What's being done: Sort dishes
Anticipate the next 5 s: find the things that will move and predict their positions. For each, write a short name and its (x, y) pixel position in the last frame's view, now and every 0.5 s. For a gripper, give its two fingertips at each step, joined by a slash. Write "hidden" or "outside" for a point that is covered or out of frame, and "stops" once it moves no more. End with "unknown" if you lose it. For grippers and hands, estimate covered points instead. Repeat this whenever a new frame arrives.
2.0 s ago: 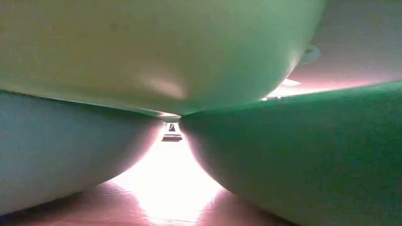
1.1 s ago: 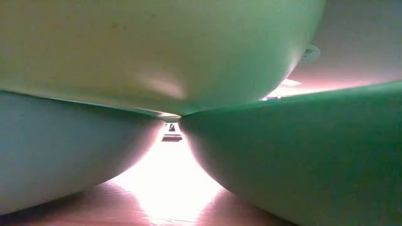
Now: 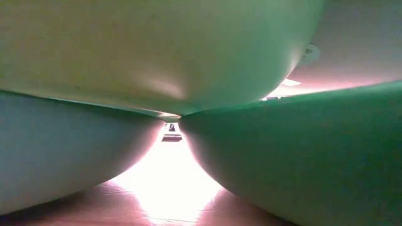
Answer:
gray plate: (349, 41) (349, 41) (349, 41) (349, 41) (349, 41) (349, 41) (349, 41) (350, 43) (351, 46) (355, 50) (325, 43)
dark green plate: (320, 154) (320, 154) (320, 154) (320, 154) (320, 154) (320, 154) (320, 154) (318, 157) (315, 161) (308, 173) (314, 166)
light green plate: (154, 51) (154, 51) (154, 51) (154, 51) (154, 51) (154, 51) (154, 51) (158, 54) (163, 57) (179, 69) (168, 63)
teal plate: (58, 148) (58, 148) (58, 148) (58, 148) (58, 148) (58, 148) (58, 148) (56, 147) (54, 147) (43, 152) (45, 148)

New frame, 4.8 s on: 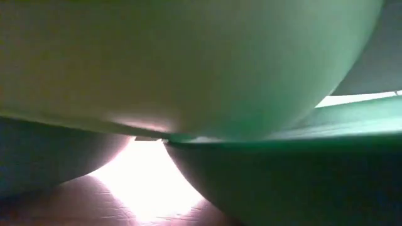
gray plate: (349, 47) (290, 37) (227, 21) (198, 9) (204, 3) (211, 0) (214, 1) (239, 0) (255, 0) (255, 4) (255, 8)
dark green plate: (311, 172) (318, 158) (320, 152) stops
light green plate: (178, 68) (153, 57) (108, 59) (61, 102) (45, 129) stops
left gripper: outside outside outside (107, 52)/(106, 50) (107, 52)/(106, 50) (106, 47)/(105, 45) (105, 35)/(104, 32) (104, 24)/(102, 21) stops

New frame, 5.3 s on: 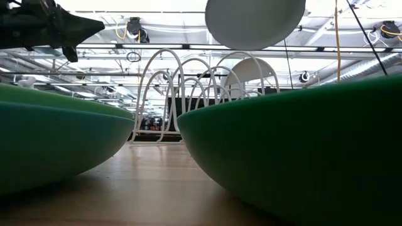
gray plate: (255, 10) (250, 14) (244, 21) (243, 27) (245, 39) (248, 56) (251, 74) (253, 92) (250, 95) stops
left gripper: (105, 27)/(103, 24) (105, 27)/(103, 24) (103, 20)/(101, 17) (104, 24)/(102, 21) (106, 44)/(104, 40) (109, 67)/(107, 62) stops
right gripper: outside outside outside outside (279, 6)/(282, 5) (275, 18)/(278, 17) (273, 34)/(276, 33) (271, 50)/(274, 48) (271, 55)/(275, 52) (275, 56)/(280, 52) (286, 51)/(289, 48)

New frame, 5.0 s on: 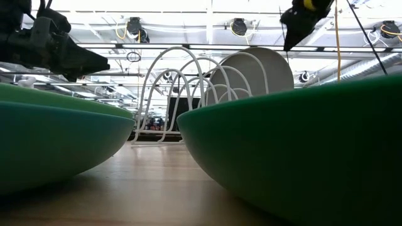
dark green plate: (320, 152) (320, 152) (320, 152) (319, 155) (318, 155) (287, 115) (247, 65) (221, 39) (195, 12) (205, 13) (205, 16)
left gripper: (109, 67)/(107, 62) (109, 67)/(107, 62) (109, 67)/(107, 62) (109, 67)/(107, 62) (109, 67)/(107, 62) (109, 67)/(107, 62) (109, 67)/(107, 62) (110, 62)/(108, 56) (111, 56)/(109, 50) (111, 52)/(109, 44) (111, 53)/(109, 45)
right gripper: (286, 51)/(289, 48) (288, 66)/(292, 62) (289, 84)/(292, 79) (286, 115)/(278, 108) (272, 119)/(267, 114) (260, 77)/(259, 72) (249, 23)/(252, 19) outside outside outside outside

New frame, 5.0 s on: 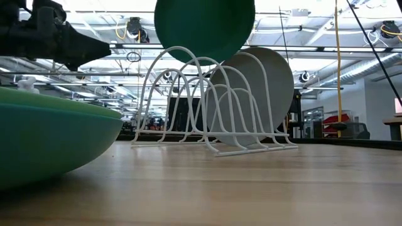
gray plate: (250, 97) (250, 97) (250, 97) (250, 97) (247, 96) (245, 96) (243, 96) stops
dark green plate: (205, 16) (203, 15) (201, 13) (199, 11) (198, 10) (196, 8) (201, 7) (217, 5) (232, 3) (233, 8) (226, 16)
left gripper: (111, 53)/(109, 45) (123, 68)/(121, 62) (135, 84)/(132, 78) (148, 100)/(144, 95) (146, 102)/(143, 97) (144, 103)/(142, 100) (143, 104)/(142, 101) (144, 103)/(142, 100) (144, 103)/(142, 99) (145, 103)/(144, 100) (150, 104)/(149, 101)

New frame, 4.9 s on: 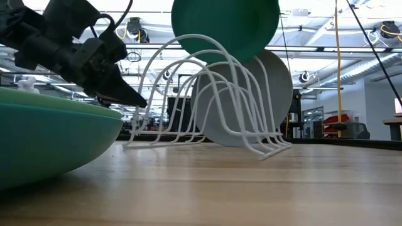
dark green plate: (225, 14) (227, 25) (229, 47) (234, 82) (235, 97) stops
light green plate: (39, 129) (39, 129) (39, 129) (39, 129) (39, 129) (39, 129) (39, 129) (39, 129) (37, 101) (43, 115) (69, 103)
teal plate: (41, 143) (41, 143) (41, 143) (41, 143) (41, 143) (41, 143) (41, 143) (41, 143) (38, 128) (44, 134) (69, 124)
white wire dish rack: (209, 102) (223, 100) (242, 99) stops
left gripper: (146, 105)/(145, 102) (167, 102)/(166, 99) (190, 101)/(189, 97) (191, 101)/(192, 97) (187, 99)/(189, 91) (158, 80)/(159, 67) (77, 92)/(82, 70) (47, 107)/(62, 90) (58, 110)/(71, 99) (77, 103)/(84, 95) (101, 78)/(103, 74)
right gripper: outside outside (260, 14)/(265, 10) (258, 47)/(265, 44) (262, 61)/(279, 61) (264, 50)/(298, 56) outside outside outside outside outside

